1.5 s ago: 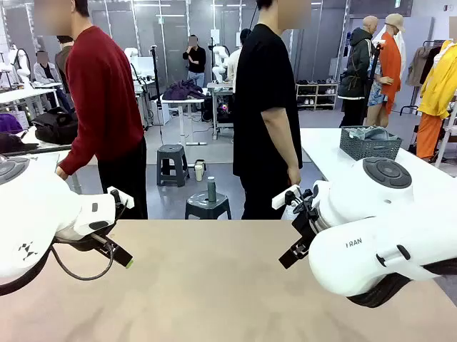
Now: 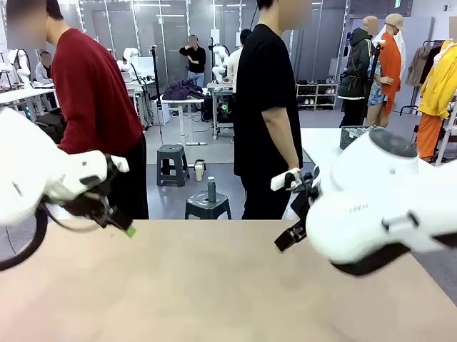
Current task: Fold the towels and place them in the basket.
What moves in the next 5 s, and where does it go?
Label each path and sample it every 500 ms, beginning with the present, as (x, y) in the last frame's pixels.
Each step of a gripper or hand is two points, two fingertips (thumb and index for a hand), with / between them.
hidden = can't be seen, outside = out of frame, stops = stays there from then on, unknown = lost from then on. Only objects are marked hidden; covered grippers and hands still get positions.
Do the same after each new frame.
light blue towel: (371, 136) (371, 136) (371, 136) (371, 136) (371, 136) (369, 136) (360, 135) (347, 131) (342, 115) (348, 101) (344, 115)
gray plastic basket: (370, 144) (370, 144) (370, 144) (370, 144) (370, 144) (368, 144) (358, 144) (346, 139) (346, 118) (359, 91) (361, 84)
green towel: hidden hidden hidden hidden hidden hidden hidden hidden hidden (351, 89) (345, 101)
gray-blue towel: (368, 137) (368, 137) (368, 137) (368, 137) (368, 137) (367, 137) (358, 136) hidden hidden (350, 97) (348, 108)
hand (person in black shirt) on the left: (300, 180)/(295, 187) (297, 179)/(291, 185) (294, 178)/(286, 183) (298, 173)/(290, 178) (330, 155)/(325, 162) (357, 141)/(356, 149) (366, 139)/(367, 147) (360, 133)/(362, 140) (355, 112)/(358, 117) (364, 88)/(368, 91) (365, 81)/(370, 85)
hand (person in red sweater) on the left: outside outside outside (36, 184)/(39, 191) (38, 183)/(39, 191) (42, 181)/(41, 190) (49, 176)/(47, 184) (49, 176)/(47, 185) (44, 179)/(45, 187) stops
robot's left gripper: (132, 233)/(109, 224) (93, 187)/(75, 195) (36, 151)/(32, 177) outside outside stops
robot's right gripper: (305, 234)/(280, 249) (323, 204)/(302, 201) (375, 186)/(377, 160) (435, 202)/(444, 170) (446, 208)/(451, 177) stops

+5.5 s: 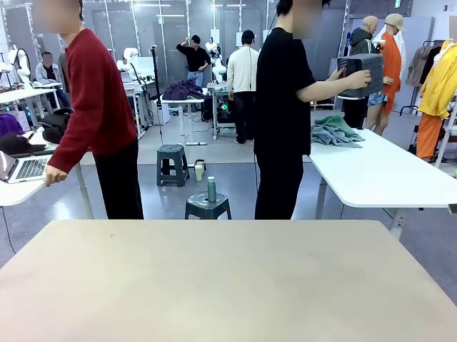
gray plastic basket: (361, 76) (341, 128) (351, 155) (379, 165) (413, 171) (418, 172) stops
hand (person in black shirt) on the left: (366, 71)/(371, 73) (349, 117)/(351, 124) (363, 148)/(368, 156) (336, 172)/(332, 180) (267, 198)/(258, 201) (295, 187)/(290, 192) (304, 188)/(297, 193) (311, 189)/(303, 195) (312, 196)/(302, 202) (308, 194)/(296, 200) (315, 154)/(308, 162)
hand (person in black shirt) on the right: (336, 71)/(345, 68) outside (338, 133)/(345, 135) (354, 146)/(361, 149) (387, 151)/(394, 154) (388, 150)/(394, 154) (355, 151)/(362, 152) (327, 149)/(334, 147) (318, 135)/(324, 133) (315, 125)/(321, 123) (322, 114)/(328, 112)
hand (person in red sweater) on the left: (46, 177)/(48, 186) (44, 178)/(45, 187) (41, 178)/(44, 187) (41, 178)/(44, 187) (41, 178)/(44, 187) (41, 178)/(44, 187) (41, 178)/(44, 187) (41, 178)/(44, 187) (42, 178)/(45, 187) (44, 175)/(46, 185) (52, 166)/(50, 178)

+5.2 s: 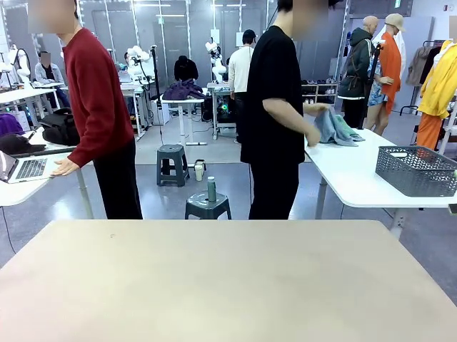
light blue towel: (331, 129) (320, 132) (309, 136) (293, 145) (271, 167) (255, 195) (251, 210) (235, 213) (212, 193) (206, 226) (211, 295)
silver laptop: (23, 167) (23, 167) (23, 167) (23, 167) (23, 167) (23, 167) (25, 167) (32, 162) (51, 142) (82, 114) (120, 82)
hand (person in black shirt) on the left: (318, 138)/(313, 146) (316, 131)/(312, 139) (314, 125)/(311, 131) (299, 127)/(297, 135) (263, 148)/(260, 158) (231, 172)/(226, 180) (218, 177)/(215, 183) (195, 174)/(195, 181) (156, 124)/(155, 132) (150, 155)/(147, 165) (164, 239)/(162, 253)
hand (person in black shirt) on the right: (325, 110)/(331, 107) (319, 111)/(325, 108) (314, 112)/(319, 110) (303, 119)/(308, 119) (287, 139)/(289, 144) (278, 166)/(278, 173) (282, 185)/(285, 191) (275, 176)/(281, 180) (273, 123)/(282, 130) (269, 153)/(276, 163) (264, 238)/(266, 252)
hand (person in red sweater) on the left: (55, 162)/(51, 175) outside outside outside outside (46, 168)/(51, 181) (46, 177)/(52, 180) (59, 173)/(64, 176) (87, 157)/(91, 164) outside outside

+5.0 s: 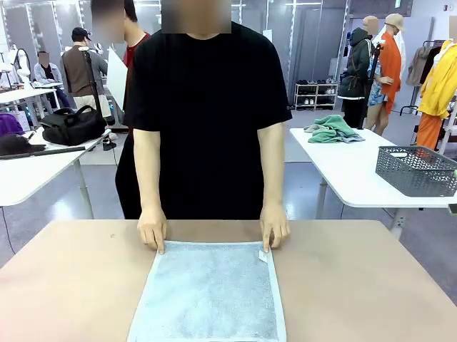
green towel: (333, 128) (333, 128) (333, 128) (333, 128) (333, 128) (333, 128) (333, 128) (332, 128) (330, 126) (326, 119) (324, 117)
silver laptop: (120, 82) (123, 75) hidden (131, 75) hidden hidden hidden hidden hidden hidden hidden
hand (person in black shirt) on the left: (164, 239)/(162, 253) (158, 226)/(158, 237) (258, 199)/(253, 204) (265, 194)/(261, 201) (296, 185)/(288, 191) (302, 185)/(293, 191) (309, 185)/(298, 190) (308, 182)/(296, 186) (301, 171)/(292, 176) (315, 144)/(312, 150) (337, 113)/(339, 120)
hand (person in black shirt) on the right: (264, 238)/(266, 252) (311, 205)/(322, 208) (273, 180)/(279, 184) (272, 176)/(276, 181) outside outside outside outside (327, 114)/(334, 112) (328, 106)/(334, 102) (323, 98)/(329, 94)
hand (person in red sweater) on the left: outside outside outside (94, 146)/(96, 154) (56, 168)/(55, 178) (72, 157)/(73, 164) (89, 146)/(92, 151) (99, 138)/(102, 142) (99, 137)/(102, 142) (109, 143)/(113, 147) (126, 150)/(133, 152)
robot's left gripper: outside outside outside outside outside outside (19, 230)/(26, 186) (20, 236)/(29, 194) (26, 243)/(38, 199) (65, 285)/(84, 240) (104, 312)/(117, 271)
robot's right gripper: (446, 209)/(451, 178) (446, 209)/(451, 178) (446, 209)/(451, 178) (447, 203)/(453, 173) (422, 172)/(430, 165) (354, 168)/(357, 193) (314, 215)/(317, 251) (319, 223)/(322, 258) (309, 228)/(315, 266) (280, 270)/(291, 309) (275, 294)/(286, 331)

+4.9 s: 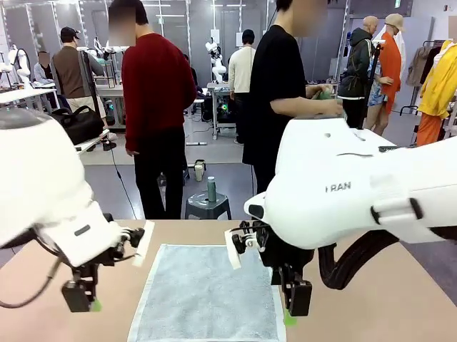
green towel: (326, 110) (315, 145) (313, 151) (355, 120) (360, 140) (345, 154) (336, 152) (336, 153) (337, 154) (338, 149) (338, 145)
silver laptop: hidden hidden hidden (34, 73) (15, 74) hidden hidden hidden hidden (24, 55) (52, 77)
hand (person in black shirt) on the left: (338, 104)/(341, 110) (329, 149)/(328, 157) (328, 152)/(325, 160) (368, 101)/(370, 107) (363, 124)/(363, 132) (340, 149)/(338, 156) (351, 148)/(349, 156) (362, 151)/(359, 160) (361, 156)/(360, 163) (333, 157)/(328, 163) (310, 174)/(303, 180)
hand (person in black shirt) on the right: (326, 92)/(332, 88) (313, 123)/(318, 120) (311, 129)/(317, 128) (344, 96)/(349, 90) (337, 114)/(343, 110) outside outside outside outside (323, 133)/(331, 133) (336, 131)/(343, 130)
hand (person in red sweater) on the left: (129, 153)/(136, 155) (116, 137)/(122, 140) outside (33, 76)/(29, 80) (16, 79)/(11, 82) outside outside outside (2, 85)/(1, 92) (17, 87)/(19, 91) (34, 94)/(40, 99)
robot's left gripper: (96, 308)/(112, 266) (115, 329)/(127, 290) outside/(134, 310) outside/(136, 318) outside/(140, 325) outside/(139, 325) outside/(146, 319) outside/(145, 327) outside/(147, 339) outside/(149, 336) (149, 337)/(149, 336)
robot's right gripper: (276, 289)/(288, 326) (270, 306)/outside (273, 319)/outside (271, 326)/outside (271, 330)/outside (270, 329)/outside (272, 327)/outside (275, 325)/outside outside (275, 341)/outside (276, 336)/(276, 340)

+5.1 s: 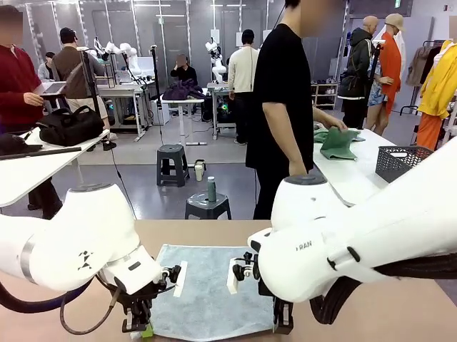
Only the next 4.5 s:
light blue towel: (212, 293) (214, 291) (216, 288) (220, 283) (223, 275) (222, 268) (221, 265) stops
green towel: (338, 145) (341, 148) (343, 151) (345, 153) (361, 179) stops
black duffel bag: (72, 127) (72, 126) (71, 126) (67, 124) (60, 120) (58, 119) (58, 119) (58, 118) (56, 115) (44, 99)
hand (person in black shirt) on the left: (306, 178)/(299, 184) (322, 168)/(316, 174) (337, 157)/(334, 164) (347, 151)/(344, 158) (367, 178)/(363, 187) (370, 180)/(366, 188) (358, 180)/(354, 187) (336, 178)/(330, 185) (318, 177)/(311, 182) outside
hand (person in black shirt) on the right: (339, 130)/(346, 130) outside outside outside outside outside outside outside outside (318, 122)/(325, 120)
hand (person in red sweater) on the left: (38, 96)/(44, 101) (43, 95)/(48, 100) (49, 94)/(53, 100) (46, 85)/(50, 90) (37, 70)/(41, 75) (41, 86)/(46, 92) outside outside outside (19, 61)/(24, 64)
robot's left gripper: (150, 335)/(150, 334) (157, 314)/(157, 313) (156, 319)/(156, 318) (174, 285)/(175, 284) (191, 247)/(191, 247) (183, 234)/(183, 233) (177, 233)/(177, 232) (174, 233)/(174, 232) (176, 234)/(176, 233) (172, 235)/(172, 234)
robot's right gripper: (277, 333)/(277, 337) (280, 313)/(281, 317) (281, 317)/(281, 322) (278, 297)/(278, 301) (272, 261)/(272, 264) (275, 247)/(275, 249) (272, 245)/(271, 247) stops

